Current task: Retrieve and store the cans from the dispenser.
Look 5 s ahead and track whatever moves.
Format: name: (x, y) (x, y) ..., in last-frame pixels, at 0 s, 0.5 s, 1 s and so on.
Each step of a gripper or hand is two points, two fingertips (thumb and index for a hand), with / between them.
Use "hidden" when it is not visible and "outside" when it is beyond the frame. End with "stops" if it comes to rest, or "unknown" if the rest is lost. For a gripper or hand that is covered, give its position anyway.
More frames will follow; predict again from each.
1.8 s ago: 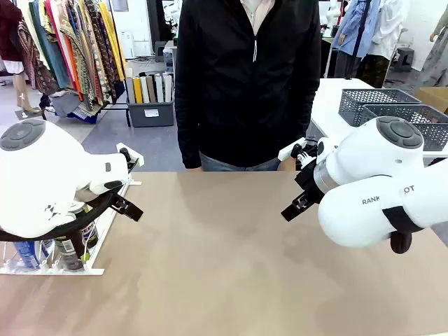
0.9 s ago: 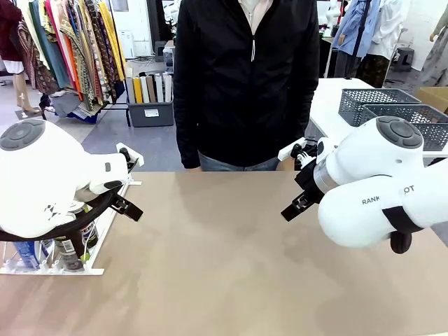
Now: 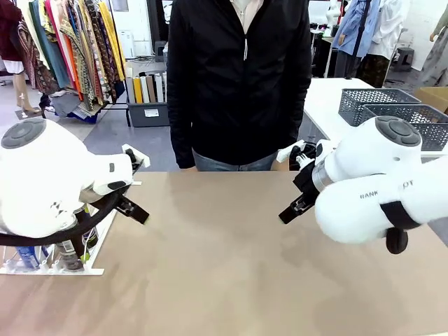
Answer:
gray plastic basket: (407, 127) (407, 127) (407, 127) (407, 127) (407, 127) (388, 163) (368, 199) (353, 218) stops
hand on the left: (196, 181)/(191, 188) (189, 182)/(184, 190) (209, 186)/(204, 193) (322, 153)/(316, 162) (389, 116)/(397, 131) (352, 132)/(356, 148) (316, 148)/(315, 166) (299, 165)/(295, 184) (242, 172)/(238, 185) (195, 178)/(190, 187) (184, 181)/(180, 189)
hand on the right: (272, 172)/(277, 180) (265, 169)/(270, 176) (281, 167)/(288, 170) (334, 130)/(345, 130) (359, 106)/(370, 104) (352, 127)/(368, 128) (346, 148)/(365, 151) (335, 162)/(356, 170) (295, 169)/(306, 176) (267, 173)/(271, 181) (267, 175)/(271, 183)
robot's left gripper: (147, 222)/(124, 207) (146, 194)/(131, 196) outside outside outside outside outside (6, 212)/outside (20, 212)/outside (32, 225)/outside (40, 230)/(1, 234)
robot's right gripper: (306, 207)/(283, 222) (304, 206)/(287, 199) (422, 160)/(442, 130) outside outside stops

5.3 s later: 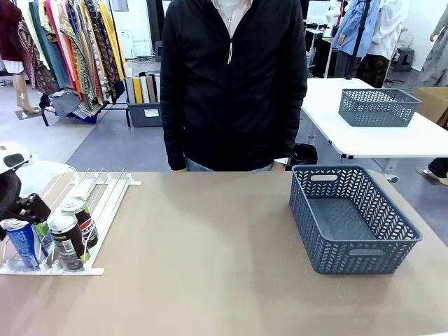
blue drink can: (25, 242) (24, 241) (24, 241) (23, 241) hidden hidden hidden hidden hidden (206, 228) (213, 236)
blue drink can: (32, 225) (33, 225) (33, 225) (33, 227) (27, 233) (22, 239) (18, 244) stops
hand on the left: (187, 182)/(182, 190) (191, 182)/(186, 189) (194, 181)/(189, 189) (199, 180)/(194, 188) (206, 179)/(201, 187) (213, 179)/(208, 187) (219, 178)/(214, 186) outside outside outside outside
hand on the right: (271, 176)/(275, 184) (272, 175)/(276, 183) (272, 174)/(277, 182) (275, 174)/(279, 181) (282, 174)/(286, 182) (289, 175)/(294, 183) (295, 176)/(299, 183) (293, 175)/(297, 183) (291, 174)/(295, 182) stops
robot's left gripper: (43, 233)/(4, 236) (37, 236)/(12, 238) (35, 235)/(12, 238) (34, 235)/(11, 237) outside outside outside (55, 171)/(35, 171) (182, 195)/(163, 190) (215, 232)/(198, 223) (219, 236)/(203, 228)

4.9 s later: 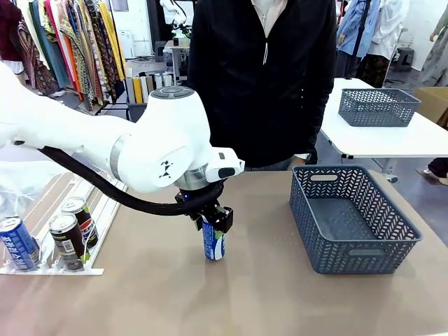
blue drink can: (214, 235) (213, 239) (211, 241) (212, 240) (213, 240) (257, 221) (332, 200) (346, 196) stops
hand on the left: outside outside outside outside (228, 234)/(210, 244) (266, 212)/(260, 223) (334, 190)/(343, 203) (312, 156)/(314, 166) (230, 161)/(225, 162) (227, 167)/(222, 172) (230, 169)/(225, 175)
hand on the right: (290, 174)/(294, 181) (290, 174)/(294, 181) (289, 174)/(293, 181) (287, 172)/(291, 178) (284, 170)/(289, 176) (286, 169)/(291, 175) (293, 168)/(298, 174) (302, 171)/(307, 178) (314, 176)/(318, 183) stops
robot's left gripper: (219, 236)/(202, 228) (220, 237)/(202, 227) (223, 213)/(193, 200) (163, 158)/(137, 164) outside outside outside outside outside outside outside

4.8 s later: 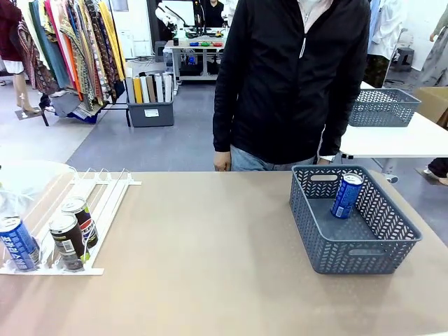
blue drink can: (18, 244) (18, 244) (18, 244) (18, 244) (18, 244) (18, 244) (16, 235) (3, 194) (1, 184) (24, 178) (124, 165)
hand on the left: (229, 169)/(224, 175) (232, 170)/(227, 176) (220, 170)/(215, 175) (206, 176)/(201, 182) (199, 181)/(194, 188) (202, 182)/(197, 189) stops
hand on the right: (314, 175)/(318, 182) (314, 174)/(318, 181) (312, 167)/(316, 175) (301, 169)/(306, 176) (288, 172)/(293, 179) (285, 172)/(290, 180) stops
robot's left gripper: outside (8, 199)/outside (33, 222)/outside (39, 231)/outside (36, 231)/outside (29, 236)/(4, 239) (27, 234)/(2, 236) outside outside outside (153, 154)/(133, 156)

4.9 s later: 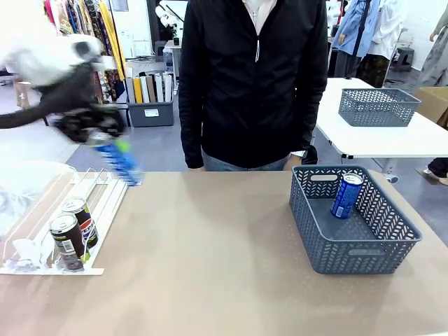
blue drink can: (116, 160) (153, 184) (190, 209) (212, 224) (212, 225) (212, 225) (219, 219) (266, 178) (304, 176) (323, 197) (323, 197)
hand on the left: (204, 181)/(199, 188) outside outside outside outside (234, 162)/(230, 169) (233, 188)/(223, 197) (270, 166)/(266, 180) (306, 159)/(303, 173) (326, 175)/(321, 186) (274, 173)/(269, 181)
hand on the right: (284, 171)/(289, 178) (285, 171)/(290, 179) (285, 171)/(290, 179) (286, 171)/(290, 179) (285, 171)/(290, 179) (284, 171)/(289, 179) (284, 169)/(290, 175) (285, 167)/(291, 171) (291, 165)/(296, 170) (298, 164)/(303, 169) (302, 168)/(307, 175)
robot's left gripper: (122, 152)/(101, 155) (214, 197)/(194, 194) (223, 227)/(207, 218) (221, 223)/(205, 215) (225, 212)/(202, 201) (190, 146)/(158, 144) (26, 109)/(13, 138) outside outside outside outside

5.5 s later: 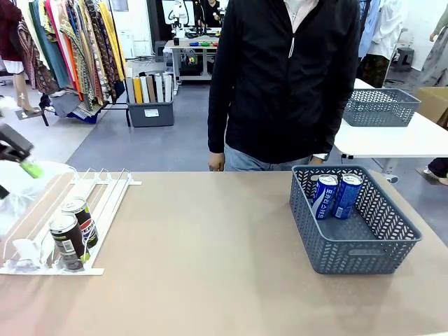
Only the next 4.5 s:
gray plastic basket: (353, 219) (353, 219) (353, 219) (353, 217) (340, 191) (356, 156) (394, 132) (409, 129) stops
blue drink can: (346, 197) (346, 197) (346, 197) (345, 194) (328, 170) (336, 144) (366, 127) (388, 126) (392, 125) (392, 125)
blue drink can: (323, 197) (323, 197) (323, 197) (322, 195) (310, 172) (324, 144) (358, 123) (377, 121) stops
black Pepsi can: (69, 242) (69, 242) (69, 242) (69, 242) (68, 242) (56, 225) (33, 186) (12, 163) (44, 151) (87, 139)
black Pepsi can: (80, 223) (80, 223) (80, 223) (80, 223) (80, 223) (78, 227) (73, 237) (69, 243) stops
hand on the left: (222, 170)/(216, 175) (225, 173)/(219, 178) (245, 166)/(242, 172) (289, 166)/(290, 188) (287, 154)/(293, 176) (319, 135)/(328, 147) (378, 125)/(386, 129) (399, 120)/(405, 132) (314, 147)/(314, 158) (203, 183)/(197, 190)
hand on the right: (307, 173)/(311, 180) (301, 170)/(305, 177) (305, 160)/(309, 169) (343, 159)/(353, 166) (332, 149)/(344, 150) (327, 125)/(338, 125) (340, 110)/(352, 108) (359, 109)/(370, 107) (330, 137)/(338, 139) (288, 171)/(293, 179)
robot's left gripper: (39, 177)/(8, 196) (70, 211)/(33, 219) (81, 226)/(43, 229) (82, 229)/(45, 232) (79, 230)/(53, 233) (77, 228)/(52, 229) (44, 172)/(15, 174) (3, 135)/outside (8, 137)/outside (92, 125)/(66, 131)

